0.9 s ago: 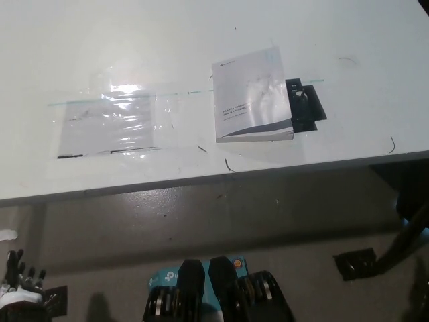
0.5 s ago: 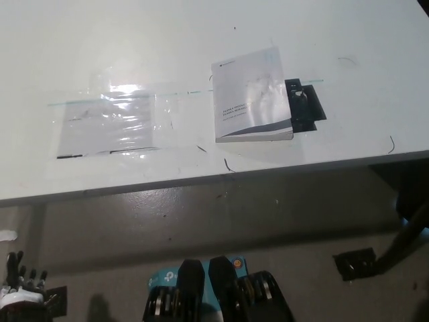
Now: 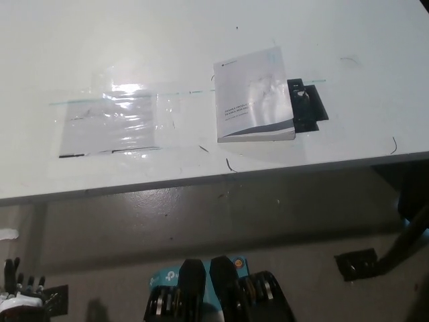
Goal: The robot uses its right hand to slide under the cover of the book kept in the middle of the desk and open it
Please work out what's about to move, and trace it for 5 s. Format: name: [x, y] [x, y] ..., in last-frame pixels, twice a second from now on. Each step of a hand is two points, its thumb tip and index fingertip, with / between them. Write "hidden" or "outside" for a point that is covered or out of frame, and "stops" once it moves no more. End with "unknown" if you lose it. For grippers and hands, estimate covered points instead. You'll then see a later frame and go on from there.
white paperback book: [251, 97] [251, 97] [251, 97] [251, 97] [251, 97] [251, 95] [250, 94] [249, 92] [247, 90] [240, 90] [231, 93]
right robot hand: outside outside [350, 86]/[381, 95] [333, 91]/[364, 97] [303, 90]/[333, 94] [282, 81]/[314, 83] [265, 84]/[296, 83] [236, 85]/[266, 81] [215, 80]/[246, 69] [184, 91]/[209, 60] [178, 129]/[181, 84]

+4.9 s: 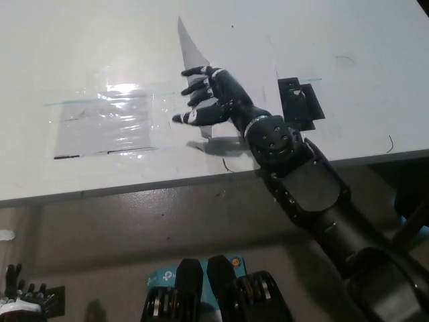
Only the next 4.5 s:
white paperback book: [235, 92] [215, 99] [216, 95] [218, 93] [219, 93] [216, 94] [212, 95] [215, 94] stops
left robot hand: [11, 266]/[19, 264] [13, 266]/[21, 264] [13, 264]/[21, 262] [13, 260]/[20, 258] [14, 260]/[22, 259] [14, 266]/[21, 266] [14, 272]/[22, 272] [24, 270]/[33, 269] [18, 269]/[26, 267] [17, 268]/[25, 267]
right robot hand: [174, 119]/[183, 73] [191, 172]/[174, 128] [184, 174]/[159, 129] [163, 168]/[128, 128] [150, 165]/[106, 127] [205, 155]/[179, 99] [295, 139]/[303, 64] [368, 139]/[400, 77] [395, 160]/[426, 111] [401, 188]/[428, 148]

